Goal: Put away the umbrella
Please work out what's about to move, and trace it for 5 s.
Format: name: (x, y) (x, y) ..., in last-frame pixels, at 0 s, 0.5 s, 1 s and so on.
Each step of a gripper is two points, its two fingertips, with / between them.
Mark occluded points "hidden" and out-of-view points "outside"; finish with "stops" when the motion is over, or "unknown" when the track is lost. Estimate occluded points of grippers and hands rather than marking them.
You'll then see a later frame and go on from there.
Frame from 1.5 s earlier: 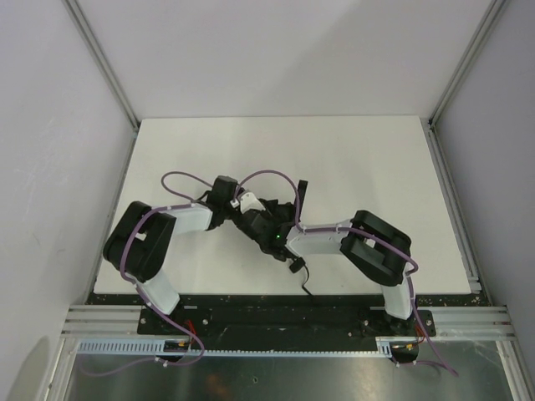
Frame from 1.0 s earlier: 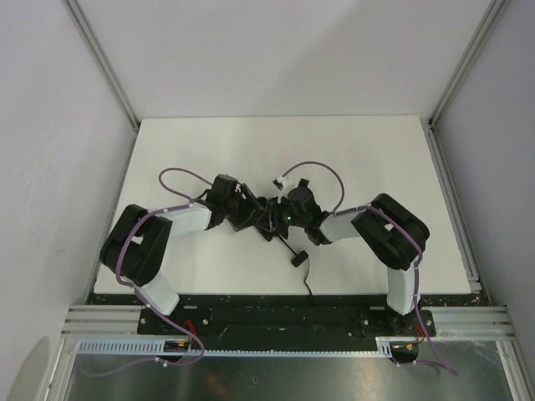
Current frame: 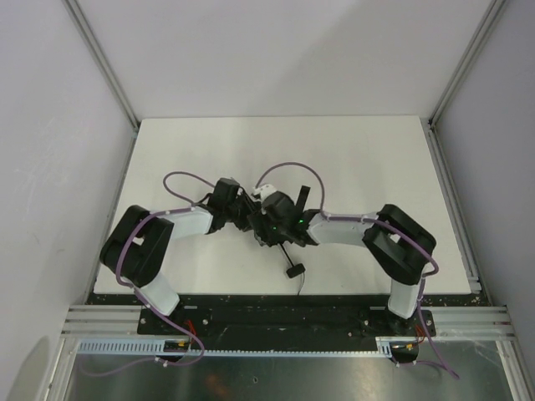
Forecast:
robot's right gripper: (256, 236)/(274, 225) (268, 229)/(273, 226) (261, 228)/(266, 226) (255, 233)/(270, 228) (257, 240)/(275, 225) (266, 231)/(273, 227) (263, 231)/(268, 229) (259, 238)/(275, 231) (257, 240)/(276, 226) (267, 230)/(273, 226) (267, 229)/(272, 226)

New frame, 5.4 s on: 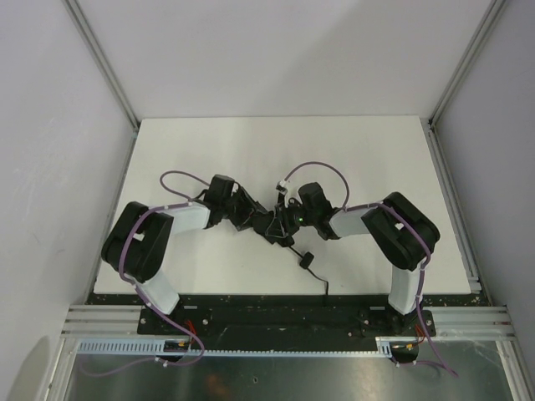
robot's left gripper: (256, 224)/(264, 215) (259, 221)/(264, 216) (258, 221)/(263, 216) (253, 223)/(266, 211) (265, 221)/(269, 217) (264, 225)/(271, 219) (263, 225)/(270, 219) (259, 225)/(274, 211) (267, 224)/(274, 217) (267, 224)/(274, 218) (262, 226)/(276, 213)
robot's right gripper: (267, 232)/(271, 229) (257, 241)/(276, 226) (267, 228)/(271, 225) (265, 228)/(269, 225) (268, 231)/(272, 231) (261, 238)/(279, 227) (272, 233)/(277, 229) (270, 228)/(276, 225) (270, 231)/(276, 229) (264, 240)/(283, 226) (272, 232)/(279, 226)

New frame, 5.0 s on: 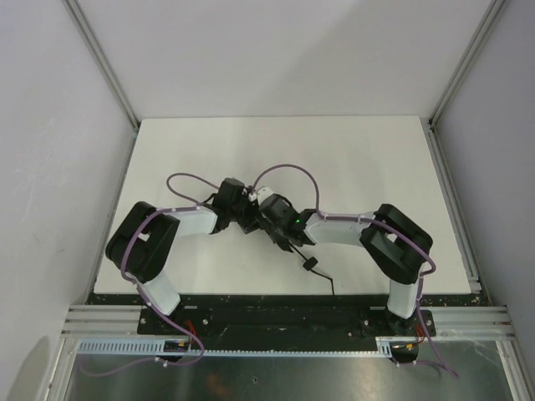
black folding umbrella: (276, 230) (279, 232) (278, 235) (273, 218) (261, 165) (247, 129) (236, 113) (233, 107) (235, 105) (234, 107) (226, 108)
robot's left gripper: (262, 226)/(275, 214) (265, 229)/(278, 218) (272, 227)/(278, 221) (265, 204)/(270, 198) (246, 144)/(248, 138) (225, 104)/(227, 100) (212, 87)/(215, 89) (216, 85)/(219, 93) (216, 78)/(221, 86) (221, 87)/(229, 92) (212, 88)/(223, 92)
robot's right gripper: (272, 232)/(280, 226) (273, 238)/(280, 232) (273, 241)/(281, 234) (280, 210)/(299, 201) (316, 191)/(336, 185) (254, 219)/(276, 195) (240, 194)/(262, 166) (240, 202)/(250, 169) (229, 207)/(229, 207) (241, 181)/(242, 180) (234, 193)/(266, 176)

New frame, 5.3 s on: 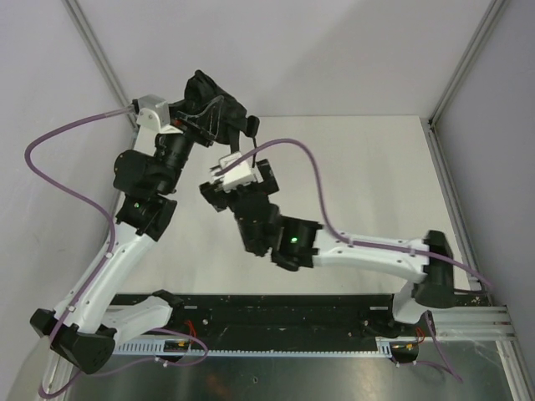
black folding umbrella: (218, 109) (211, 109) (213, 108) (222, 111) (224, 110) (220, 111) (217, 119) (216, 123) (214, 126) (213, 128) (222, 112)
robot's left gripper: (207, 90)/(220, 94) (195, 90)/(207, 92) (189, 89)/(200, 88) (204, 87)/(213, 86) (206, 87)/(213, 85) (189, 89)/(193, 87) (196, 91)/(203, 89) (199, 99)/(210, 99) (202, 106)/(213, 107) (204, 110)/(217, 111) (214, 98)/(226, 98)
robot's right gripper: (221, 177)/(257, 163) (244, 146)/(250, 145) (231, 155)/(231, 155) (227, 176)/(227, 176) (231, 163)/(231, 163) (237, 164)/(237, 164) (228, 180)/(228, 180) (246, 171)/(247, 170) (229, 159)/(246, 148) (233, 146)/(233, 146) (241, 131)/(241, 131)

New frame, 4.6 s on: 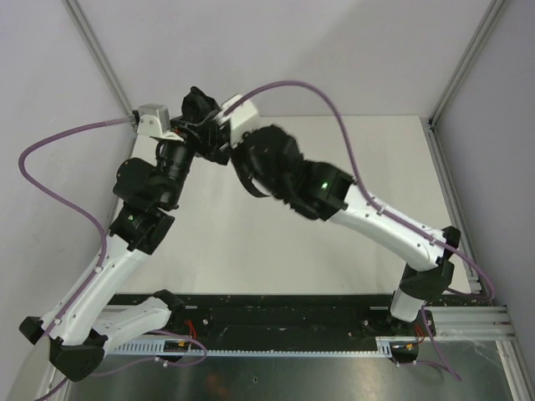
black folding umbrella: (213, 128) (225, 106) (232, 102) (227, 97) (228, 93) (234, 92) (241, 95) (247, 99) (251, 99) (263, 130) (275, 162)
robot's left gripper: (204, 108)/(216, 109) (210, 84)/(220, 84) (209, 82)/(213, 78) (198, 75)/(197, 70) (198, 74)/(195, 69) (206, 70)/(203, 65) (212, 71)/(209, 66) (222, 78)/(221, 75) (228, 77)/(227, 74) (237, 86)/(234, 82) (262, 142)/(259, 135)
robot's right gripper: (232, 144)/(232, 144) (232, 132)/(232, 132) (230, 128)/(230, 128) (223, 143)/(223, 142) (222, 155)/(236, 144) (270, 183)/(294, 167) (308, 166)/(313, 192) (274, 160)/(269, 193) (263, 158)/(257, 187) (259, 155)/(259, 155) (281, 142)/(281, 142)

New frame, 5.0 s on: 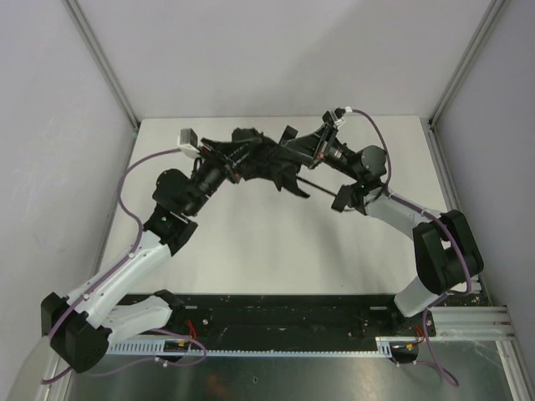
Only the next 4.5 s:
black folding umbrella: (276, 165) (272, 208) (267, 233) (265, 245) (261, 249) (254, 249) (250, 245) (244, 236) (239, 237) (238, 236)
robot's left gripper: (263, 145)/(260, 139) (259, 194)/(260, 187) (256, 214)/(261, 207) (255, 233)/(261, 226) (252, 236)/(259, 230) (242, 235)/(249, 229) (240, 232)/(247, 226) (239, 227)/(245, 221) (234, 228)/(241, 222) (233, 229)/(240, 223)
robot's right gripper: (281, 143)/(281, 143) (271, 179)/(271, 179) (259, 212)/(259, 212) (262, 233)/(262, 233) (260, 239)/(260, 239) (249, 242)/(249, 242) (245, 239)/(245, 239) (240, 234)/(240, 234) (237, 236)/(237, 236) (236, 237)/(236, 236)

